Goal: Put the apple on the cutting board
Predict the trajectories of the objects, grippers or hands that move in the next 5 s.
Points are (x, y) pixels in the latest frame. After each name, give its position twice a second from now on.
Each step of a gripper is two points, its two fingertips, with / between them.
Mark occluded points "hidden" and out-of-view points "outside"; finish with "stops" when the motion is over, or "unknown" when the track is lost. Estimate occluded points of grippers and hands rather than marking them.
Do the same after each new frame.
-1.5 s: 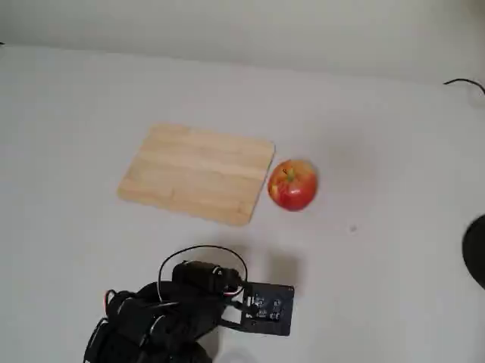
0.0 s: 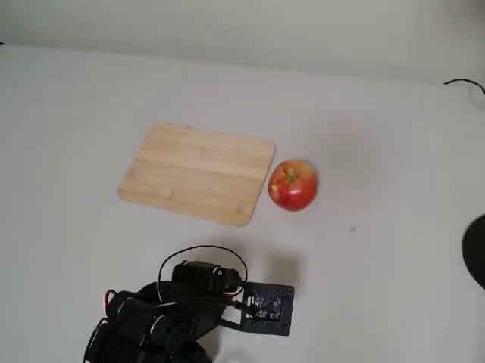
red apple: (293, 185) (293, 185) (293, 185) (293, 185) (294, 183) (267, 171) (192, 146) (178, 155) stops
black robot gripper: (233, 280)/(230, 291) (233, 242)/(236, 274) (229, 160)/(253, 214) (280, 142)/(273, 199) (299, 159)/(285, 200) (269, 151)/(259, 188) (188, 126)/(186, 165) (174, 136)/(174, 174) (170, 115)/(176, 176) (153, 49)/(179, 151) (198, 161)/(202, 222)

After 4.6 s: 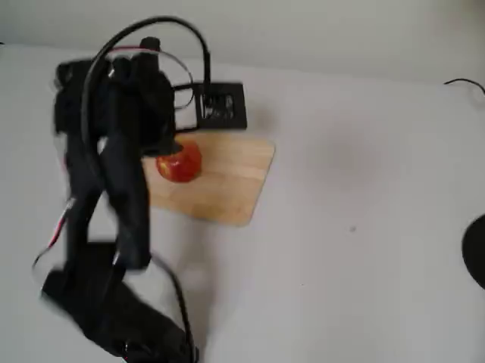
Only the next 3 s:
black robot gripper: (151, 40)/(179, 148) (205, 179)/(206, 233) (224, 257)/(221, 277) (228, 278)/(225, 289) stops

